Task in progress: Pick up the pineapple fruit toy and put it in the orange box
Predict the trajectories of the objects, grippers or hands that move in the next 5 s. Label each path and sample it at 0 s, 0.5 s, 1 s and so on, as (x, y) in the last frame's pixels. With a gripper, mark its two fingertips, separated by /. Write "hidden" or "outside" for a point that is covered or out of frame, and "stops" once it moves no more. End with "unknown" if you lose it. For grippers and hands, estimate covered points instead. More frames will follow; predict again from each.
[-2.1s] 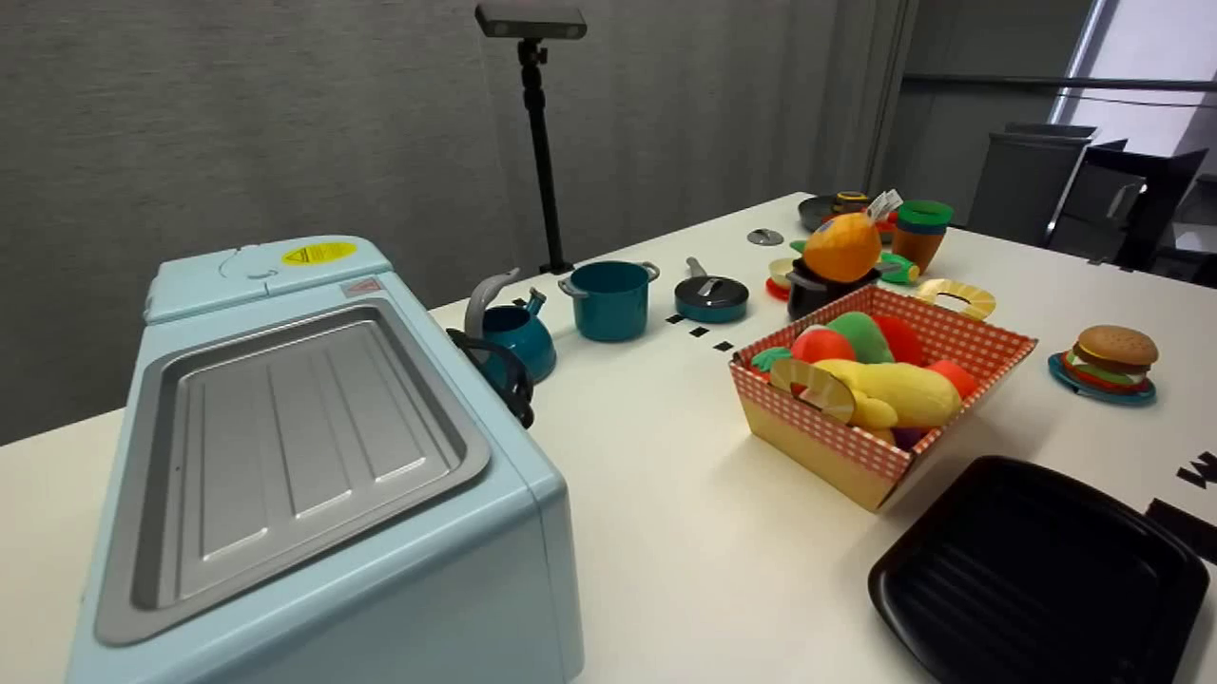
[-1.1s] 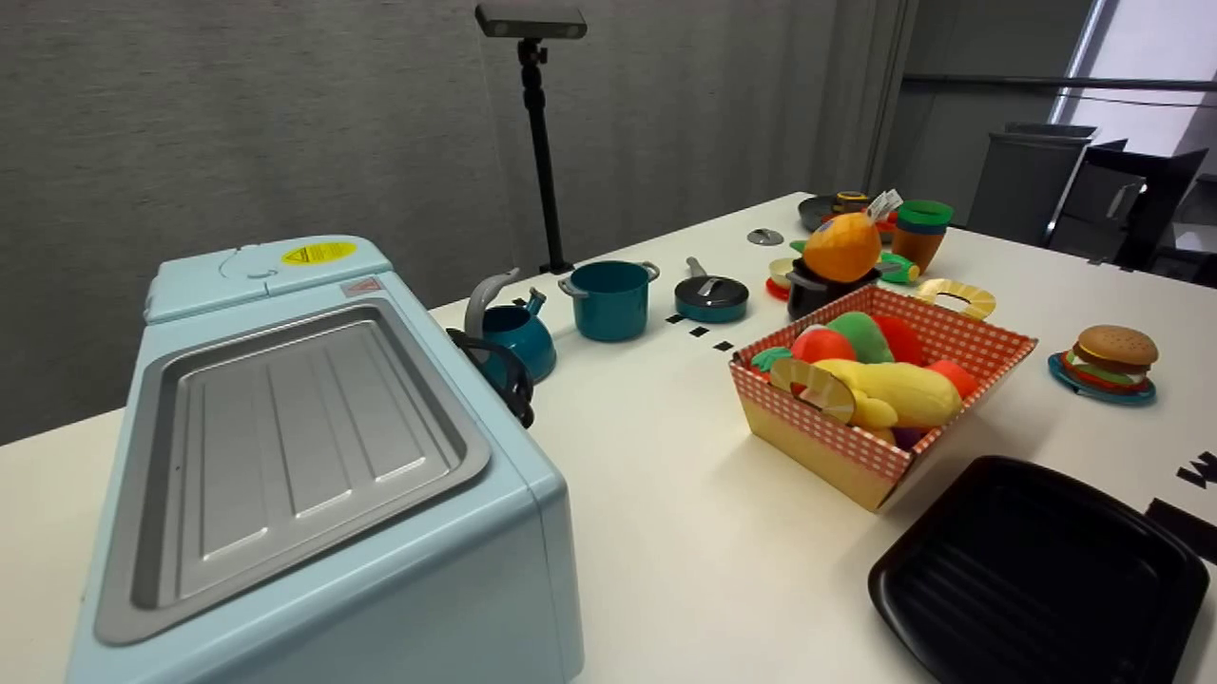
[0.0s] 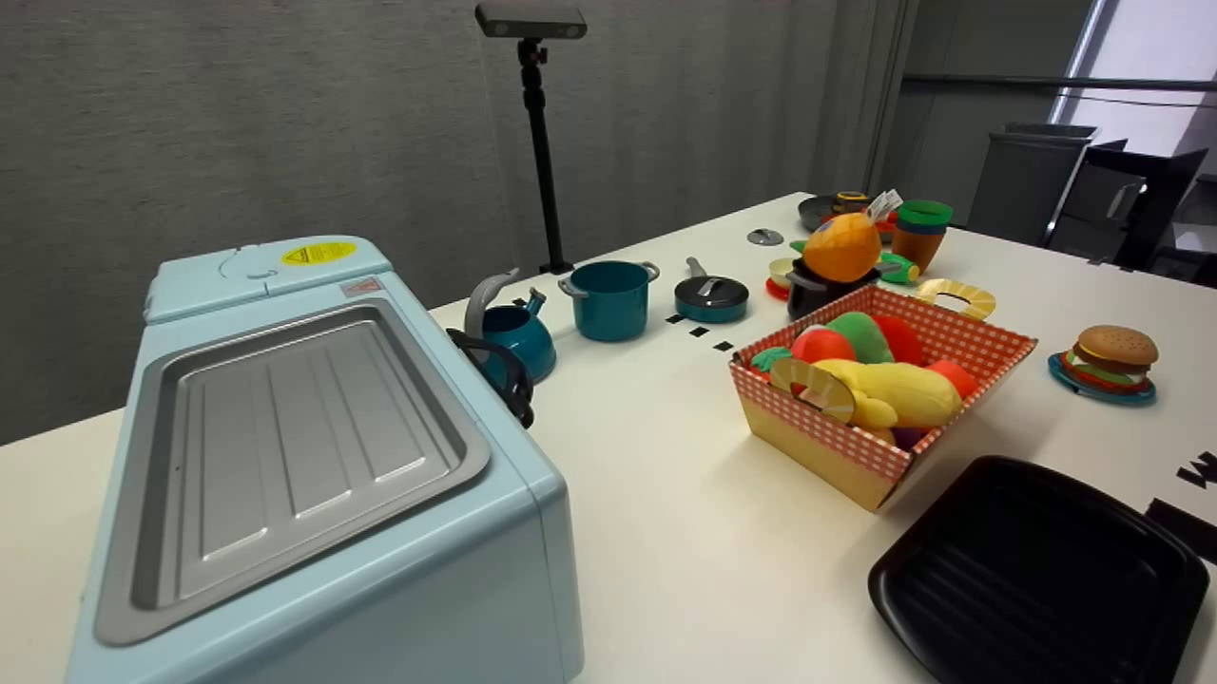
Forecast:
gripper: outside outside outside outside (976, 37)/(890, 30) (965, 37)/(881, 30) (958, 56)/(876, 52) (928, 111)/(852, 113) (897, 152)/(828, 156) (887, 191)/(820, 198) (893, 220)/(827, 230)

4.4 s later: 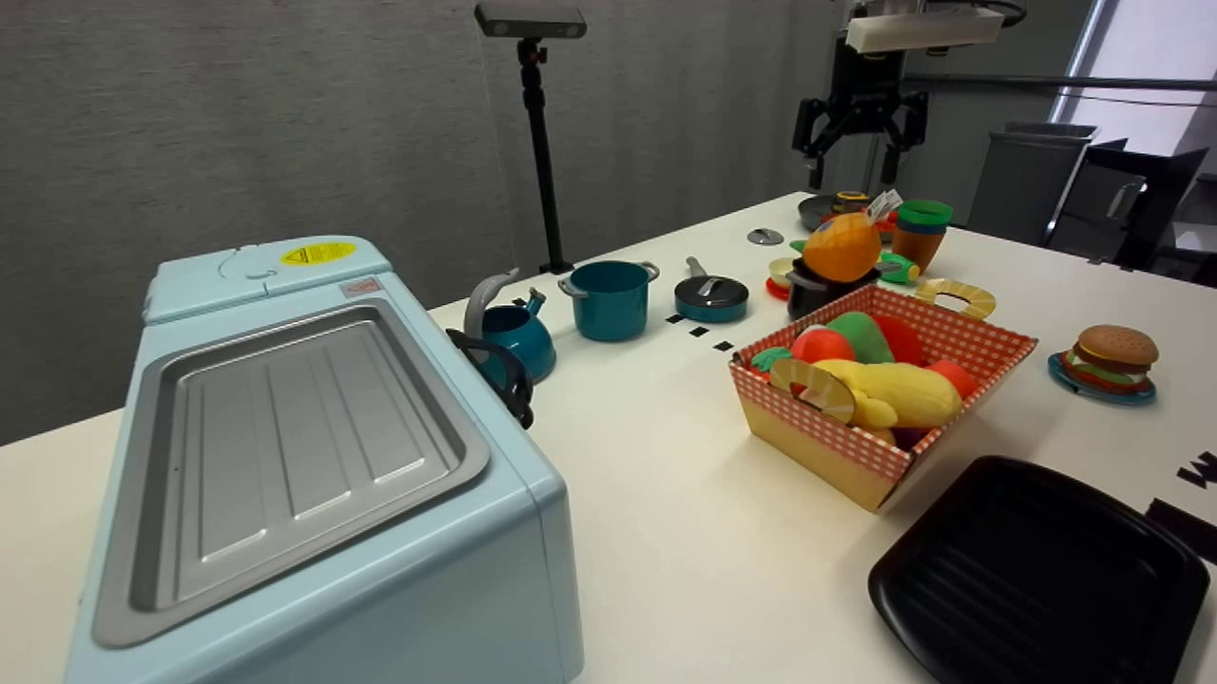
plush pineapple toy: (840, 247) (841, 248) (850, 258) (853, 254) (855, 250) (864, 257) (874, 266) (884, 275) (914, 302) (947, 331) (949, 336)
gripper: (887, 184)/(820, 190) (891, 216)/(826, 225) (888, 238)/(833, 247) (872, 241)/(854, 244) (859, 228)/(858, 228) (844, 211)/(843, 211) (863, 231)/(861, 231) (901, 254)/(900, 254) (952, 299)/(951, 300) (987, 326)/(986, 327) (1017, 327)/(1002, 339)

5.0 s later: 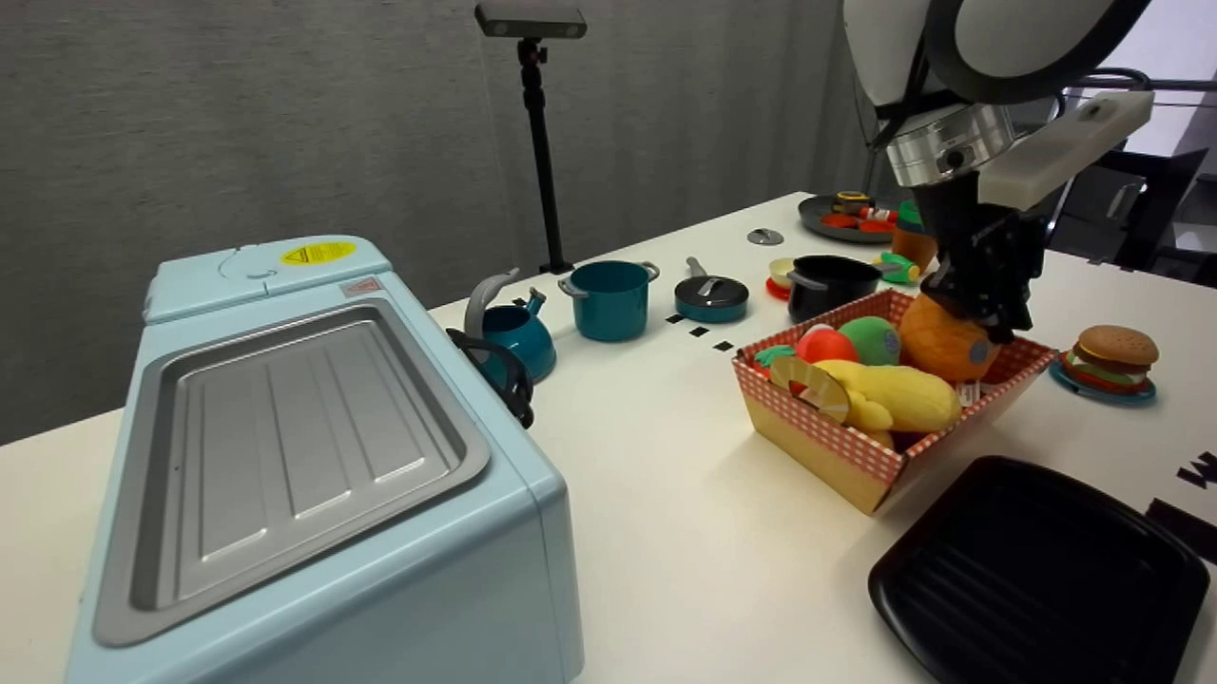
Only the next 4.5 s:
plush pineapple toy: (949, 336) (951, 331) (963, 330) (985, 327) stops
gripper: (1017, 327)/(1002, 339) (1047, 305)/(996, 345) (1053, 274)/(992, 323) (1053, 250)/(991, 300) (1054, 230)/(990, 280) stops

